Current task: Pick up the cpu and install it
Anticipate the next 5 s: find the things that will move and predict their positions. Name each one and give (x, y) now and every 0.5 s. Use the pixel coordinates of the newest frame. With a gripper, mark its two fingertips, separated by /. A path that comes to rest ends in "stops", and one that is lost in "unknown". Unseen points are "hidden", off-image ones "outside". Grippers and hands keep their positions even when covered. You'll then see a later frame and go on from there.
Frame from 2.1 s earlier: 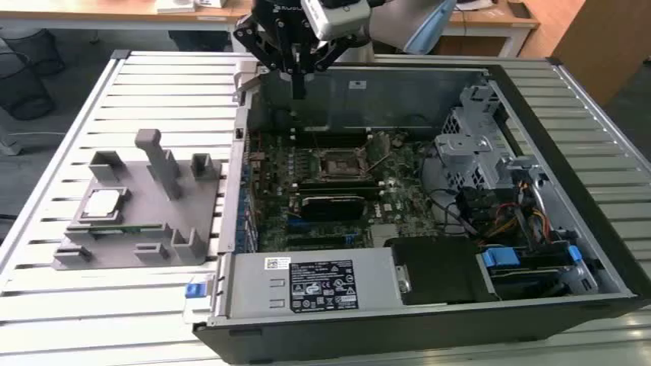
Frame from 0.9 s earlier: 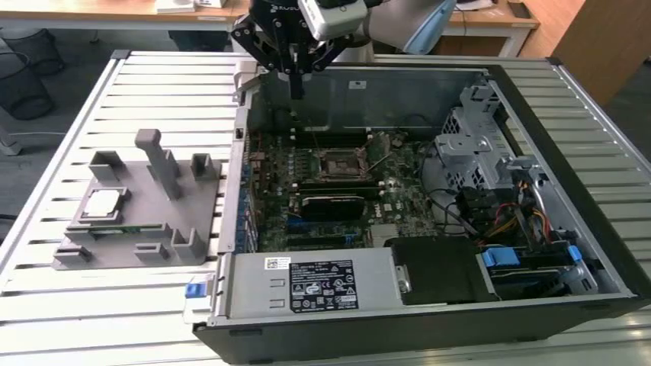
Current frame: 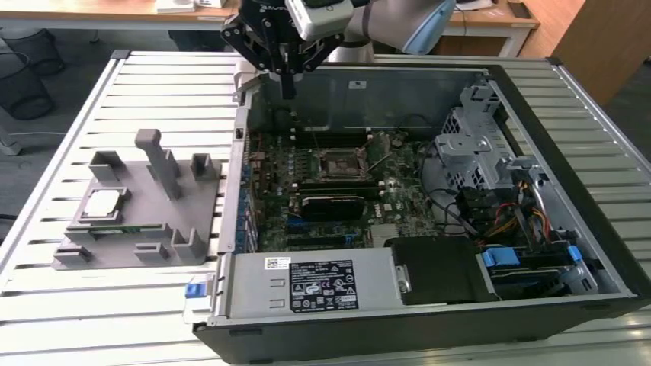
gripper: (290, 95)/(289, 95) (287, 95)/(286, 95) (284, 95)/(283, 95) (281, 95)/(281, 95) (279, 96)/(279, 95) (277, 96)/(276, 96) (274, 96)/(274, 96) (271, 96)/(271, 96) (269, 96)/(268, 96) (266, 96)/(265, 96) (263, 96)/(262, 96)

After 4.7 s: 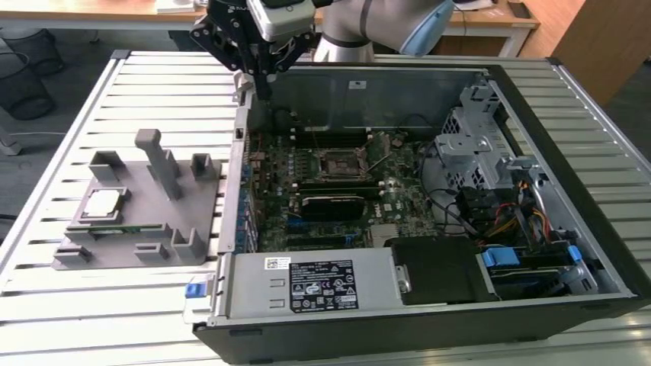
gripper: (264, 96)/(264, 96) (262, 96)/(261, 96) (259, 96)/(258, 96) (256, 96)/(255, 96) (253, 96)/(252, 96) (250, 97)/(249, 97) (247, 97)/(247, 97) (244, 97)/(244, 97) (242, 97)/(241, 97) stops

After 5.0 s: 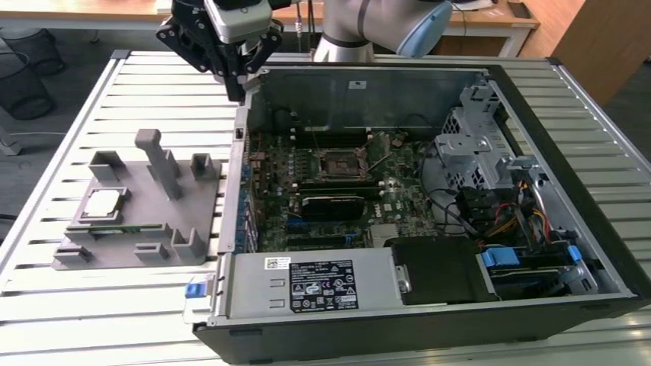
gripper: (237, 97)/(237, 97) (235, 97)/(235, 97) (233, 97)/(233, 97) (231, 98)/(231, 98) (230, 98)/(229, 98) (228, 98)/(227, 98) (226, 98)/(226, 98) (225, 98)/(224, 98) stops

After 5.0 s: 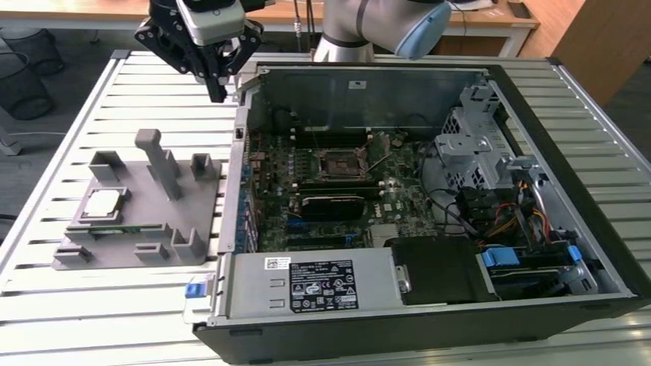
gripper: (220, 99)/(219, 98) (218, 99)/(217, 99) (216, 99)/(216, 99) (215, 99)/(214, 99) (213, 99)/(212, 99) (211, 99)/(211, 99) (210, 99)/(209, 99) (208, 99)/(208, 99) stops

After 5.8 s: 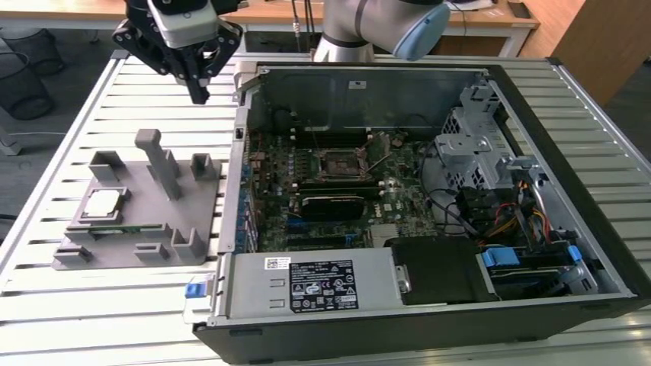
gripper: (202, 100)/(201, 100) (200, 100)/(200, 100) (199, 100)/(199, 100) (198, 100)/(197, 100) (196, 100)/(196, 100) (195, 101)/(194, 101) (194, 101)/(193, 101) (192, 101)/(192, 101) (191, 101)/(190, 101) stops

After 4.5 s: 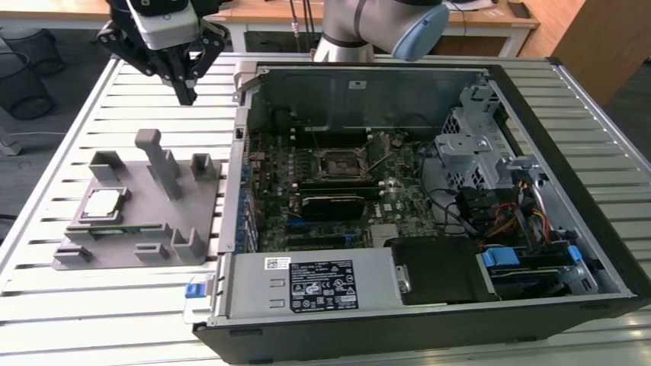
gripper: (189, 101)/(189, 101) (187, 101)/(186, 101) (182, 101)/(182, 101) (178, 101)/(178, 101) (174, 102)/(174, 102) (171, 102)/(170, 102) (164, 102)/(164, 102) (158, 102)/(158, 102) (151, 102)/(150, 102) (147, 103)/(147, 103) (145, 104)/(145, 104)

